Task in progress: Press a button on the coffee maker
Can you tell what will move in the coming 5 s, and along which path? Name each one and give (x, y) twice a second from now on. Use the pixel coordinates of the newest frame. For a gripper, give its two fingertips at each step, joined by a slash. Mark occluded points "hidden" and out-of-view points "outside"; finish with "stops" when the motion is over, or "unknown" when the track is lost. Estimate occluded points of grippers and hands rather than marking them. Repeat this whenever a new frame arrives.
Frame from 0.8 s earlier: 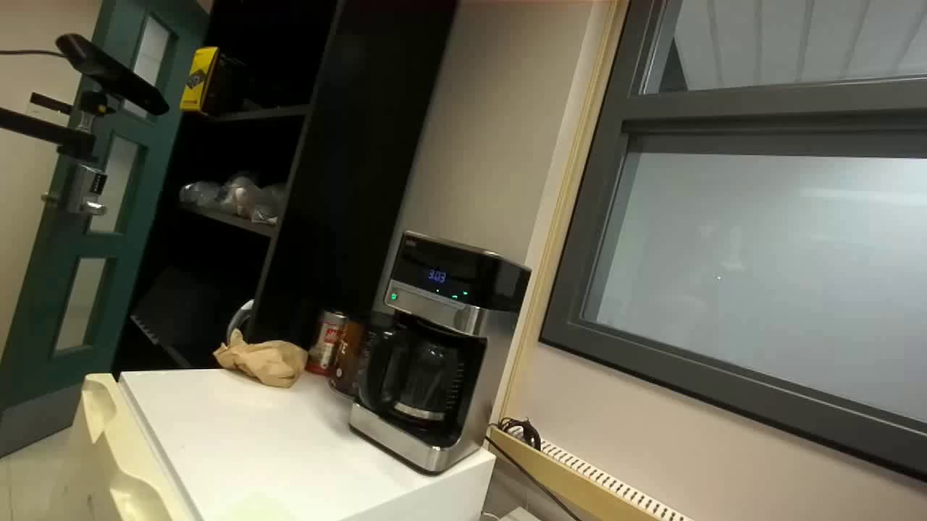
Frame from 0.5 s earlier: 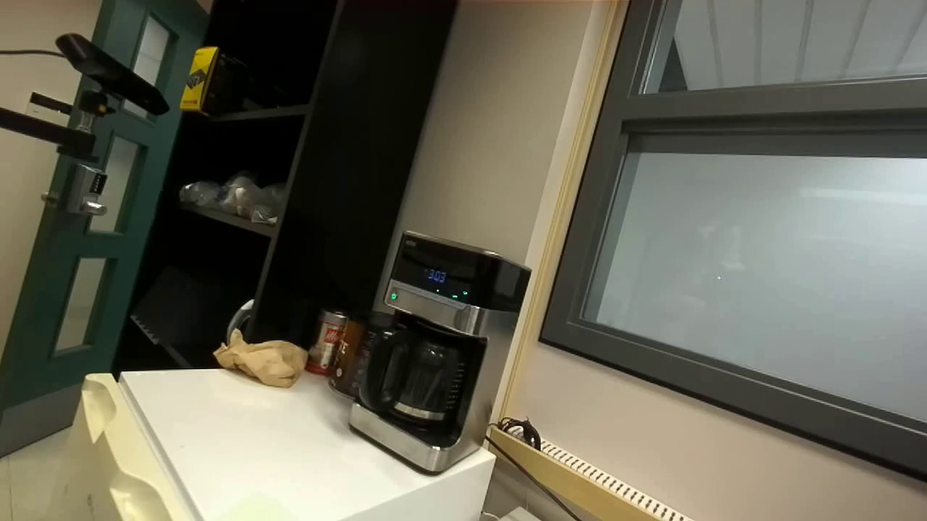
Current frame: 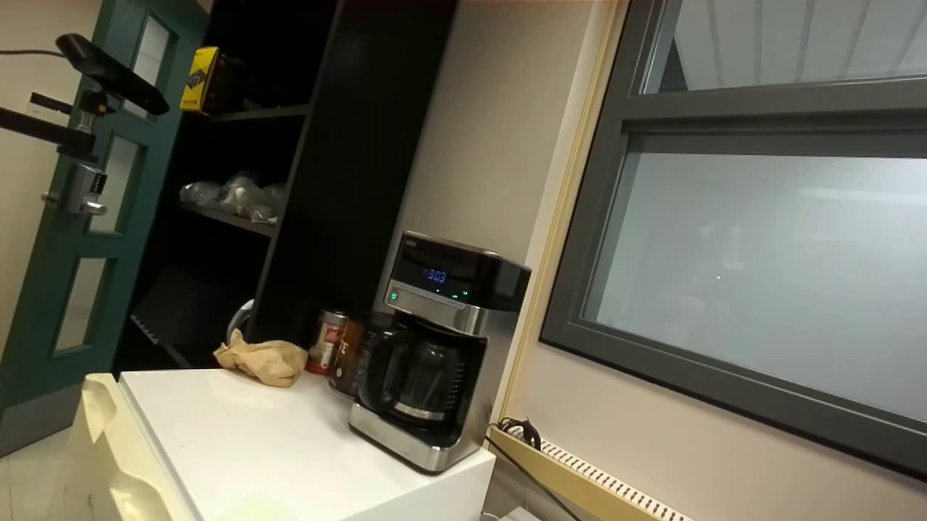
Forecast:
robot gripper: outside outside outside (426, 225)/(448, 222) (443, 259)/(450, 258) (455, 284)/(461, 283) (462, 305)/(468, 303) (457, 312)/(465, 311) (455, 314)/(463, 313) (448, 309)/(454, 307) (433, 305)/(439, 303)

